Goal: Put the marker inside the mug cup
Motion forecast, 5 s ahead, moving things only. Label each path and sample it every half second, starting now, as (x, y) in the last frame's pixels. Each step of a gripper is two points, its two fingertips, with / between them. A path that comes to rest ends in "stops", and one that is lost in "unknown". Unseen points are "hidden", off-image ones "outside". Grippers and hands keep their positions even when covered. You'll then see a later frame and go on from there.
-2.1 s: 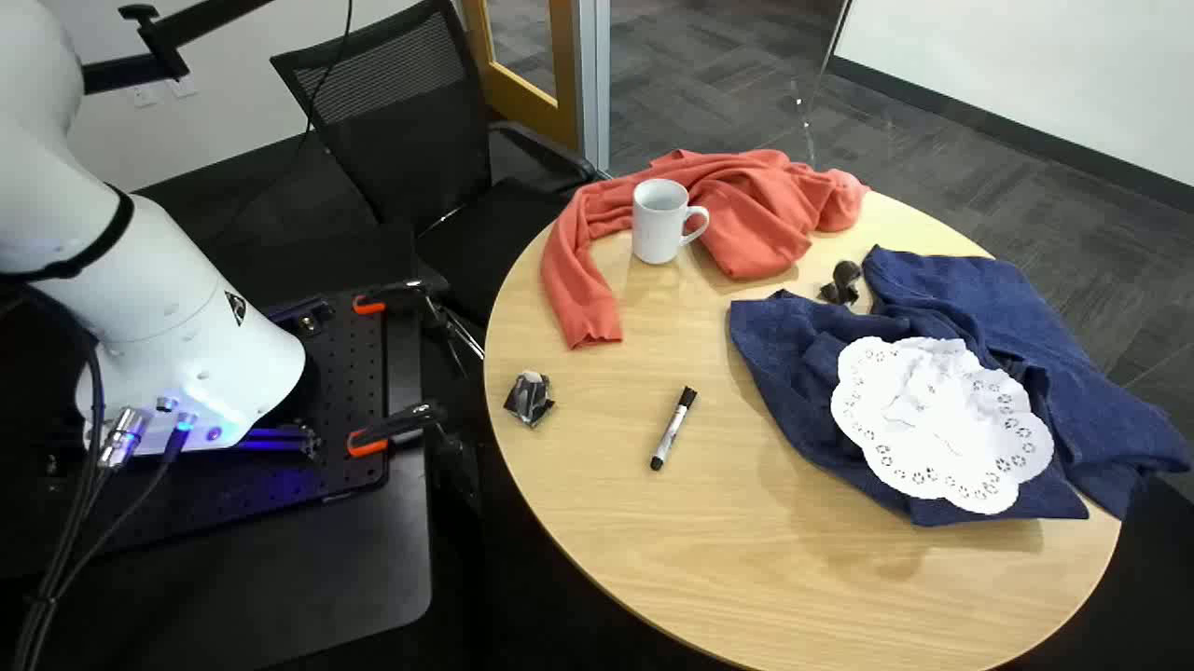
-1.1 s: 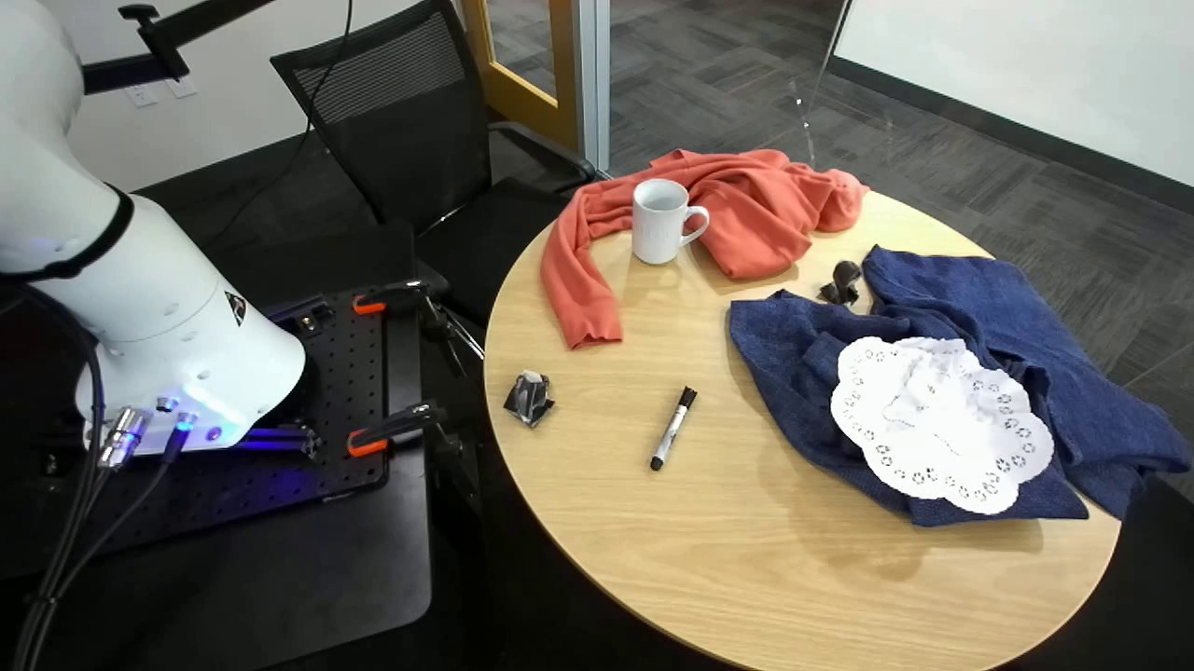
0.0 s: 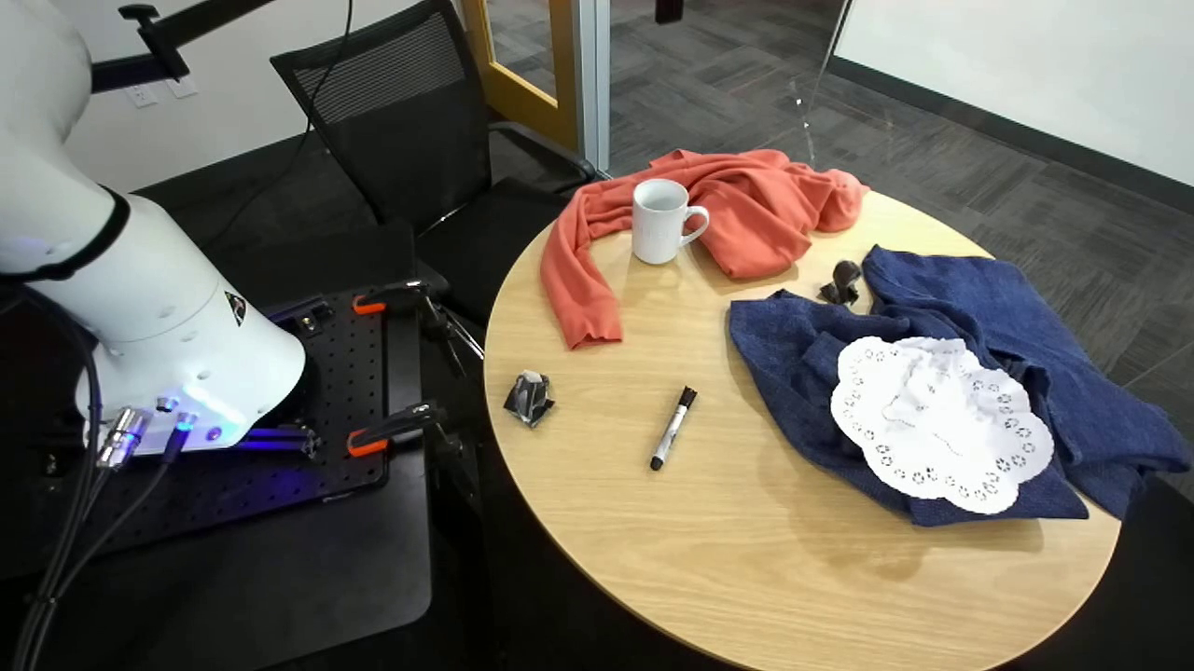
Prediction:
gripper: (672, 19)/outside (671, 78)/(630, 34) (680, 92)/(636, 51) (720, 207)/(663, 167) (717, 304)/(652, 261) (705, 327)/(643, 284) (703, 331)/(642, 287) (706, 364)/(645, 326) (704, 390)/(646, 356) (706, 412)/(649, 379) (705, 422)/(650, 389)

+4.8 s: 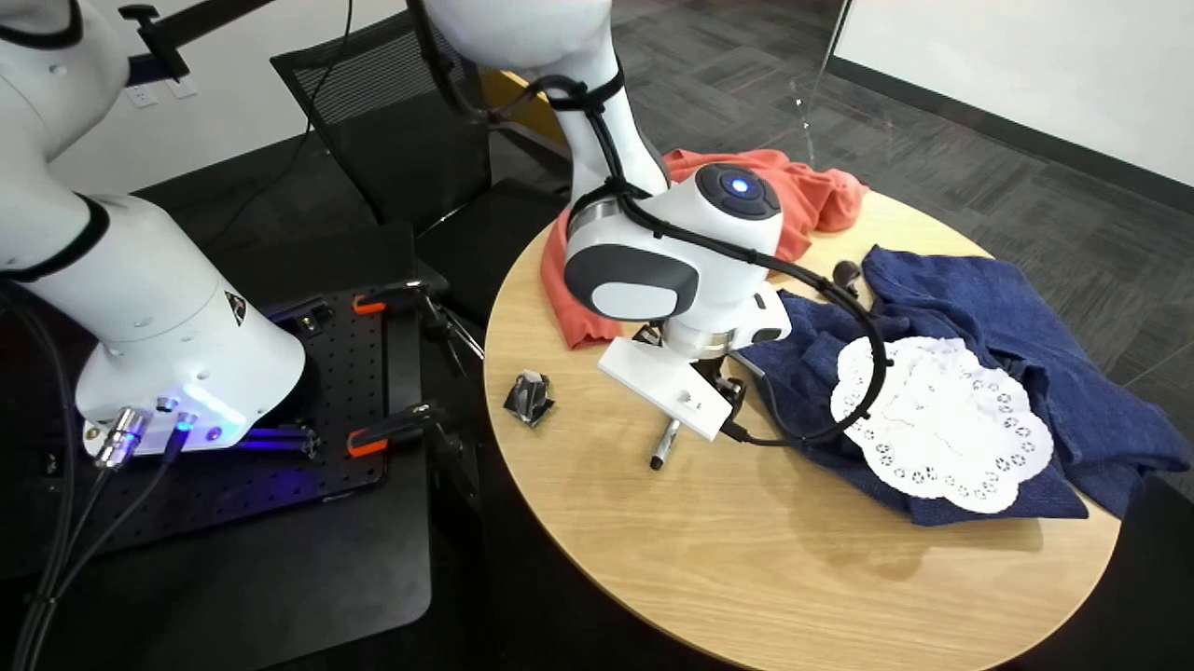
black and white marker: (674, 429) (673, 429) (671, 424) (680, 399) (719, 314) (729, 256) (722, 210) hidden hidden hidden hidden
gripper: (705, 420)/(650, 387) (699, 422)/(655, 395) (683, 416)/(670, 408) (698, 392)/(688, 386) (740, 303)/(728, 297) (746, 243)/(734, 238) (737, 196)/(724, 193) (719, 130)/(706, 129) (693, 111)/(680, 111) (694, 119)/(681, 119) (698, 106)/(686, 106)

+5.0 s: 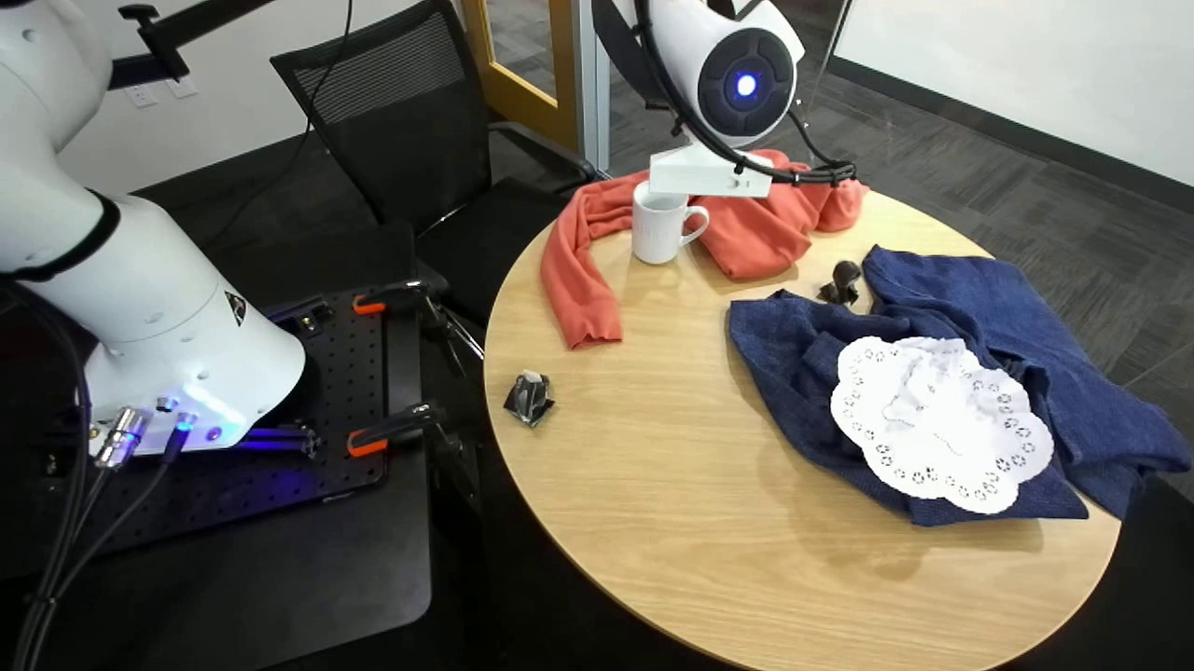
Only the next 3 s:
gripper: (698, 106)/(686, 106) (669, 111)/(657, 110) (652, 122)/(640, 123) (666, 110)/(655, 112) (663, 137)/(652, 138) (664, 157)/(653, 157) (664, 178)/(646, 178)

